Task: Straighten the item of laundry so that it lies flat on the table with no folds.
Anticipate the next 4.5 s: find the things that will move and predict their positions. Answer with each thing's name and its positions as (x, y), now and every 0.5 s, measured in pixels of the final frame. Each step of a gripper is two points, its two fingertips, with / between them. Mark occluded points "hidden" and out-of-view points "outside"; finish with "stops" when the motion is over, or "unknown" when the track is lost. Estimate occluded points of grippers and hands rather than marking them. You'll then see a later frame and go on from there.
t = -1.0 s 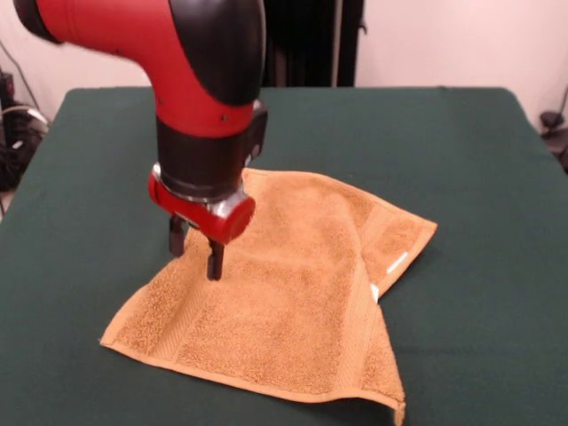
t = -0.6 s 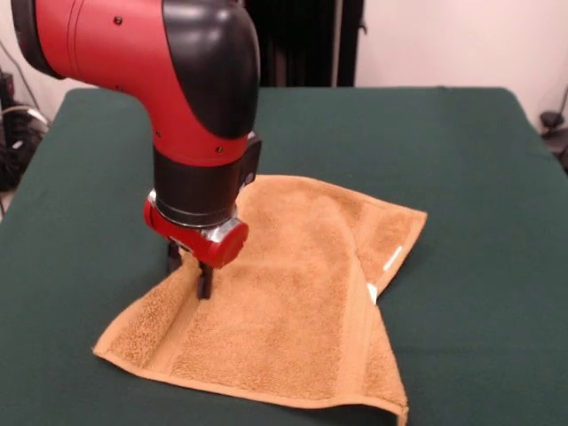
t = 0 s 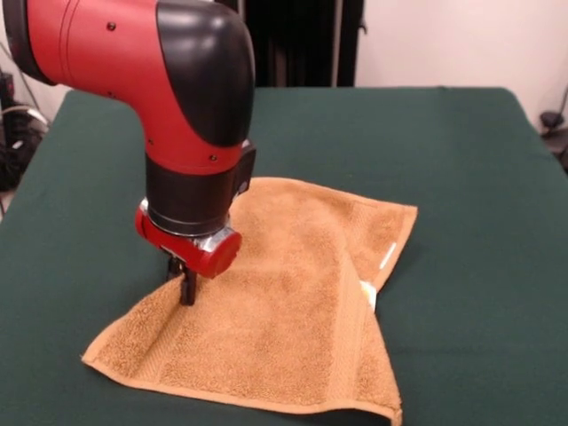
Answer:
orange towel: (268, 299) (250, 297) (166, 285) (92, 264) (78, 259) stops
gripper: (180, 298)/(180, 298) (176, 299)/(176, 299) (70, 257)/(70, 257) outside outside outside outside outside outside outside

